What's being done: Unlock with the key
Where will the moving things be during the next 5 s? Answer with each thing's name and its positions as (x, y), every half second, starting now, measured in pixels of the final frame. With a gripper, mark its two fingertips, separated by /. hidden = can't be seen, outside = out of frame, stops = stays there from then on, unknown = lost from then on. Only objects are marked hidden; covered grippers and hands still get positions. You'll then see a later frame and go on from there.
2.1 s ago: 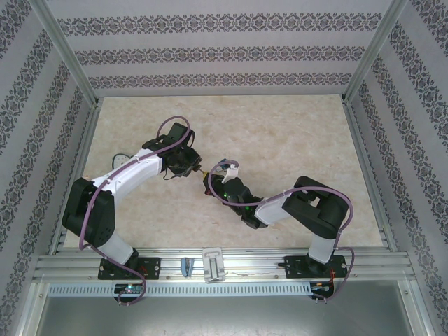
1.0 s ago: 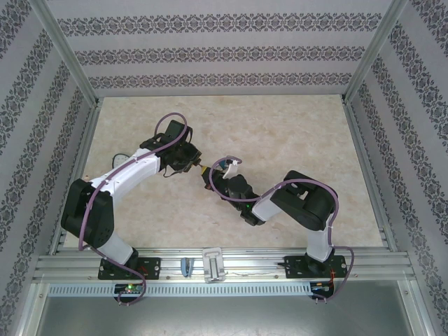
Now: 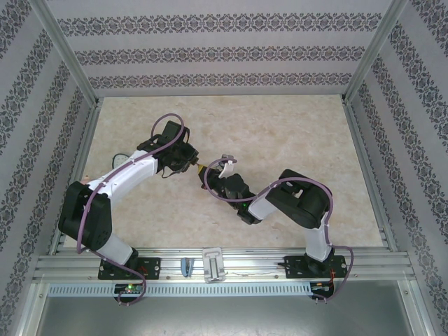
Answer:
black padlock: (193, 159) (193, 159) (194, 160) (195, 161) (195, 165) (195, 167) (197, 164) (199, 163) (200, 160) (202, 156) (202, 153)
robot's left gripper: (192, 162)/(195, 157) (192, 160)/(195, 155) (191, 159)/(195, 155) (194, 163)/(198, 158) (193, 167)/(197, 163) (194, 167)/(198, 162) (196, 165)/(200, 160) (197, 163)/(201, 159) (198, 163)/(203, 158) (200, 159)/(204, 155) (202, 154)/(204, 151)
robot's right gripper: (200, 166)/(200, 166) (198, 162)/(198, 162) (197, 161)/(197, 161) (200, 165)/(202, 166) (213, 173)/(215, 174) (207, 174)/(210, 175) (205, 172)/(208, 173) (203, 170)/(206, 171) (203, 169)/(205, 170) (204, 165)/(204, 165) (205, 161)/(206, 161)

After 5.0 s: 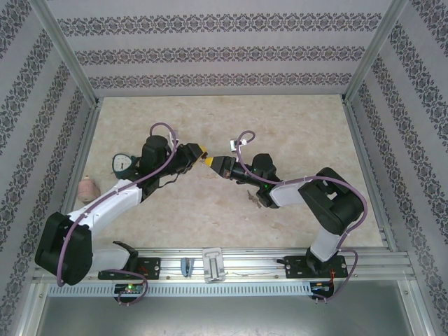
black padlock: (202, 153) (202, 150) (202, 150) (198, 158) (197, 165) (197, 166) (197, 166) (197, 164) stops
small silver keys on a ring: (204, 161) (204, 159) (204, 159) (201, 169) (204, 172) (200, 175) (200, 172) stops
robot's left gripper: (202, 154)/(204, 151) (202, 152)/(204, 149) (202, 152)/(204, 149) (197, 159)/(199, 156) (195, 165)/(197, 162) (196, 166)/(198, 162) (196, 166)/(199, 162) (196, 164)/(198, 160) (198, 164)/(200, 159) stops
robot's right gripper: (205, 161)/(206, 161) (205, 160)/(205, 160) (205, 160)/(205, 161) (214, 168)/(216, 170) (212, 169)/(218, 167) (201, 168)/(209, 165) (197, 166)/(203, 164) (197, 164)/(201, 163) (198, 166)/(203, 164) stops

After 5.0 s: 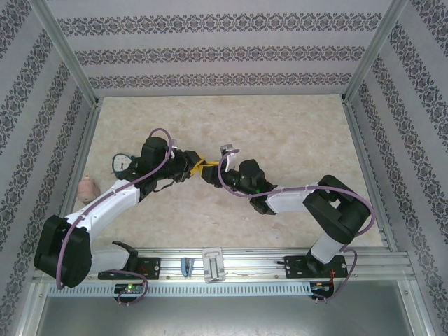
black padlock: (200, 164) (201, 162) (203, 161) (205, 163) (207, 166) (210, 168) (192, 173) (186, 176) (188, 177) (189, 179) (190, 181)
small silver keys on a ring: (202, 171) (205, 169) (208, 169) (211, 171) (211, 173) hidden (194, 184) (191, 184) (192, 185) (194, 186) (196, 187)
robot's left gripper: (200, 164)/(202, 160) (200, 164)/(203, 159) (195, 164)/(200, 155) (194, 165)/(199, 157) (194, 165)/(198, 160) (188, 166)/(193, 159) (182, 170)/(187, 162) stops
robot's right gripper: (200, 167)/(204, 165) (201, 163)/(202, 163) (206, 166)/(207, 165) (205, 168)/(206, 168) (210, 168)/(210, 167) (212, 171)/(212, 170) (194, 176)/(195, 176) (184, 176)/(184, 176) (185, 177)/(186, 178) (187, 177)/(189, 179) (191, 178)/(196, 180)

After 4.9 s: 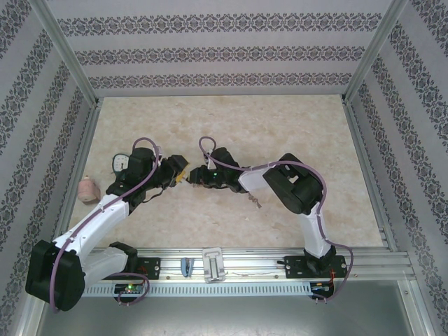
robot's left gripper: (184, 171)/(188, 163) (183, 173)/(187, 165) (182, 173)/(187, 165) (189, 172)/(195, 164) (203, 162)/(211, 155) (214, 153)/(223, 147) (220, 155)/(229, 150) (226, 159)/(235, 154) (224, 159)/(232, 154) (211, 173)/(220, 168) (210, 173)/(218, 167)
robot's right gripper: (190, 178)/(194, 180) (200, 177)/(206, 179) (215, 173)/(222, 173) (234, 178)/(242, 178) (246, 179)/(254, 180) (249, 182)/(257, 183) (251, 182)/(259, 185) (253, 188)/(261, 190) (253, 196)/(261, 198) (250, 196)/(258, 197) (250, 197)/(256, 197)

